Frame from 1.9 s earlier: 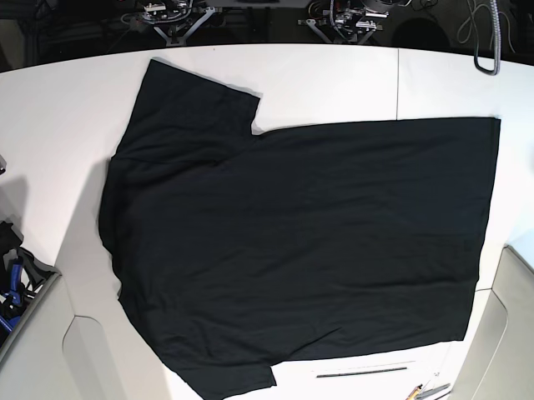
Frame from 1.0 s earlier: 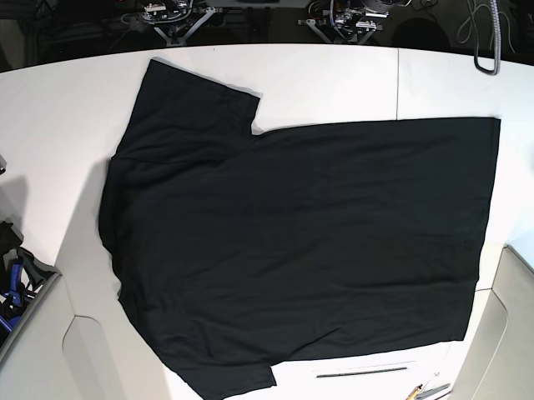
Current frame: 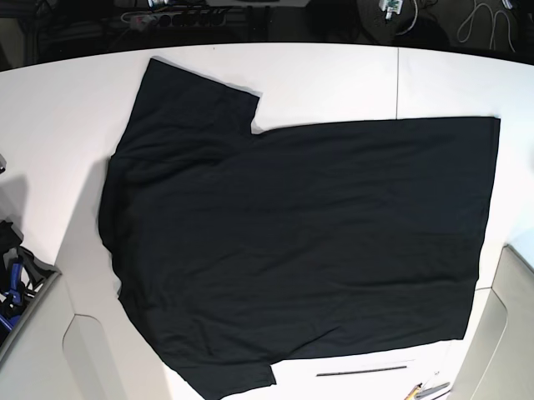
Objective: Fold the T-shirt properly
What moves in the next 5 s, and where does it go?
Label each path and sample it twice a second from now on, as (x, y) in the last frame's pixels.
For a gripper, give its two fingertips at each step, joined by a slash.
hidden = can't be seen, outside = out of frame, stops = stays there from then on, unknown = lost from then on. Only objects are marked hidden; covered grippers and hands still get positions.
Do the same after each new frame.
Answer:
robot's left gripper: outside outside (412, 46)/(411, 46) (411, 68)/(410, 67) (418, 75)/(404, 67) (423, 93)/(407, 84) (499, 136)/(480, 137) (503, 135)/(489, 140) (506, 135)/(493, 142) (484, 129)/(473, 135) (483, 133)/(482, 133)
robot's right gripper: outside outside (88, 50)/(88, 50) (68, 129)/(67, 129) (90, 168)/(73, 156) (123, 165)/(122, 165) (123, 165)/(122, 165) (123, 165)/(122, 165) (123, 165)/(122, 164) (123, 165)/(122, 164) (103, 172)/(102, 172)

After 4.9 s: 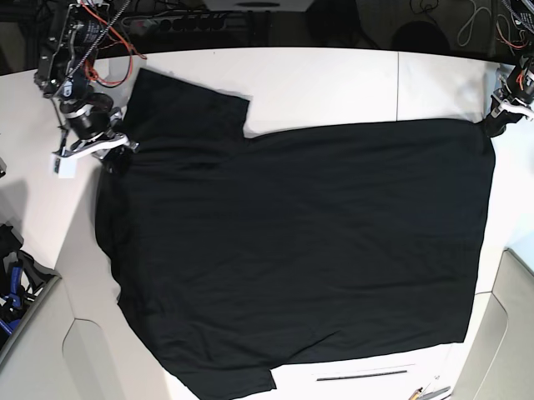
black T-shirt: (276, 235) (279, 201) (280, 193) (279, 210) (277, 225) stops
robot's left gripper: (481, 132)/(481, 132) (501, 111)/(501, 111) (528, 103)/(528, 104) (505, 172)/(504, 172) (513, 177)/(512, 177) (518, 177)/(507, 180) (518, 177)/(507, 180) (518, 177)/(507, 180) (518, 177)/(507, 180) (518, 177)/(507, 180) (515, 188)/(509, 189)
robot's right gripper: (114, 168)/(113, 167) (105, 127)/(104, 127) (108, 90)/(106, 90) (99, 170)/(98, 170) (101, 199)/(100, 199) (118, 198)/(98, 193) (116, 134)/(94, 131) (130, 124)/(118, 119) (140, 167)/(140, 167) (185, 250)/(179, 251) (174, 237)/(162, 239)

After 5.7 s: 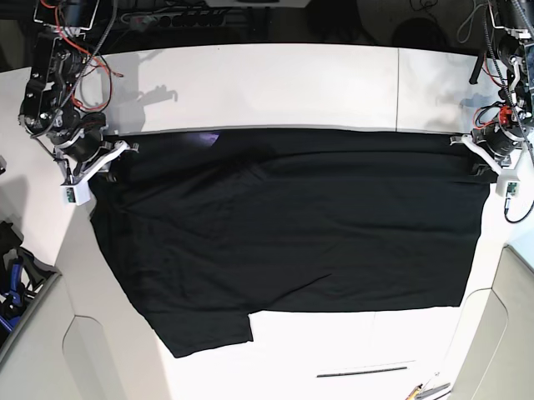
black T-shirt: (278, 228) (281, 187) (281, 170) (281, 168) (281, 168) (281, 168) (281, 168) (281, 168) (283, 167) (284, 166) (285, 141)
robot's left gripper: (455, 161)/(454, 161) (468, 124)/(467, 124) (474, 104)/(473, 104) (503, 142)/(491, 142) (503, 144)/(491, 143) (503, 144)/(491, 143) (498, 224)/(483, 222) (489, 254)/(472, 260) (465, 248)/(447, 254) (477, 253)/(476, 253) (491, 204)/(490, 204)
robot's right gripper: (114, 171)/(113, 171) (110, 123)/(109, 123) (93, 112)/(92, 112) (62, 226)/(31, 226) (102, 271)/(78, 263) (126, 255)/(119, 255) (126, 255)/(124, 255) (128, 256)/(127, 256) (128, 256)/(127, 256) (129, 256)/(128, 256) (97, 203)/(96, 203)

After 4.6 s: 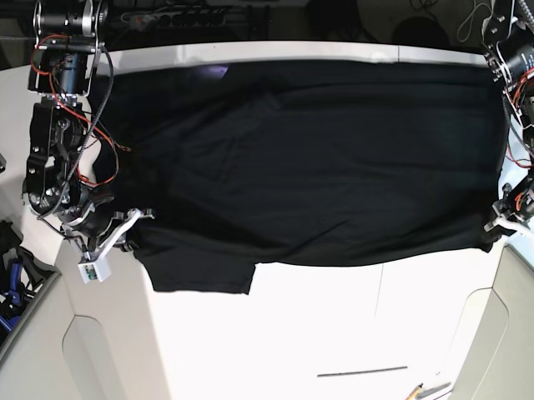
black T-shirt: (285, 166) (285, 137) (285, 129) (285, 129) (286, 129) (289, 126) (292, 124) (292, 124) (292, 124) (291, 124) (285, 126)
robot's left gripper: (477, 245)/(476, 246) (490, 195)/(489, 196) (495, 184)/(485, 188) (496, 191)/(486, 194) (496, 191)/(486, 194) (492, 190)/(482, 193) (494, 194)/(484, 197) (518, 166)/(506, 173) (505, 133)/(491, 140) (479, 140)/(470, 144) (464, 167)/(463, 167)
robot's right gripper: (128, 251)/(126, 251) (95, 196)/(94, 196) (108, 204)/(83, 205) (116, 241)/(94, 238) (145, 221)/(144, 221) (179, 186)/(178, 186) (206, 115)/(189, 125) (181, 144)/(153, 157) (154, 165)/(125, 174) (157, 165)/(128, 174) (128, 165)/(98, 171)

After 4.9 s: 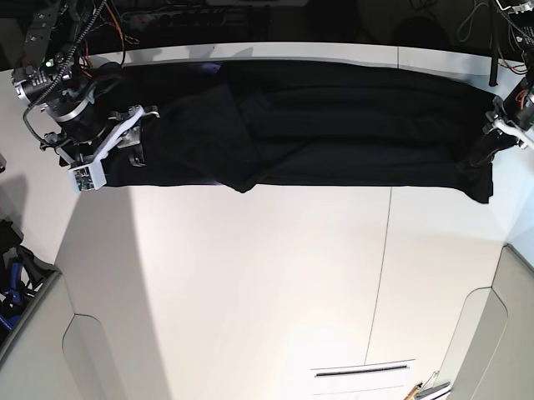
black T-shirt: (288, 126) (264, 126) (252, 125) (241, 124) (239, 124) (239, 124) (239, 124) (240, 124) (242, 123) (248, 122) (276, 133)
robot's left gripper: (469, 160)/(468, 161) (407, 167)/(405, 167) (302, 149)/(301, 148) (293, 156)/(278, 142) (339, 150)/(339, 149) (253, 96)/(253, 95) (293, 127)/(293, 127) (294, 127)/(293, 127) (294, 128)/(293, 126) (377, 130)/(376, 129) (384, 112)/(382, 112)
robot's right gripper: (137, 166)/(107, 172) (85, 153)/(57, 154) (82, 139)/(56, 139) (82, 140)/(56, 140) (82, 146)/(56, 145) (82, 147)/(56, 146) (93, 143)/(62, 143) (109, 154)/(84, 149) (136, 147)/(118, 142) (134, 133)/(132, 133) (203, 165)/(201, 166)

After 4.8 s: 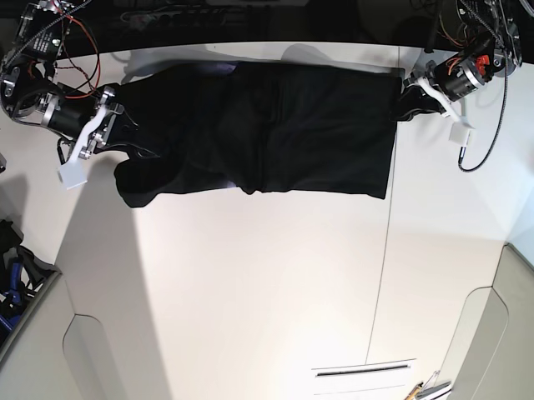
black T-shirt: (259, 130) (303, 137) (320, 136) (320, 135) (320, 135) (320, 135) (320, 135) (324, 134) (326, 134) (274, 167) (156, 169)
robot's left gripper: (384, 112)/(383, 111) (384, 112)/(382, 112) (383, 112)/(382, 111) (383, 112)/(382, 112) (383, 112)/(381, 112) (383, 112)/(381, 112) (383, 112)/(381, 112) (386, 117)/(385, 117) (432, 156)/(431, 155) stops
robot's right gripper: (152, 155)/(151, 155) (279, 184)/(277, 185) (338, 175)/(333, 177) (367, 167)/(346, 185) (292, 181)/(289, 185) (227, 172)/(227, 172) (310, 129)/(310, 129) (395, 156)/(394, 156) (373, 155)/(373, 155) (321, 131)/(320, 131) (157, 173)/(157, 173)

